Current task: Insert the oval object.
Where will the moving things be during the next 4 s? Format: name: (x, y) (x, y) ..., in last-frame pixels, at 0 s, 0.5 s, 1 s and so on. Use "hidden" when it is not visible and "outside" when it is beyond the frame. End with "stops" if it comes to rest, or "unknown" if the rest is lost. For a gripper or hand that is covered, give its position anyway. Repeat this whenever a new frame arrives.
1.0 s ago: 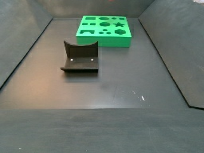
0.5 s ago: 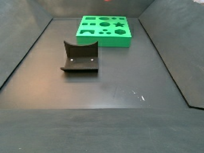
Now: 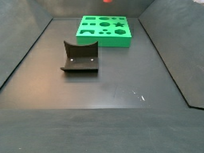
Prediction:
red oval peg: (108, 1) (109, 4) (107, 7) (105, 9) (104, 10) (105, 10) (104, 10) (103, 10) (101, 10)

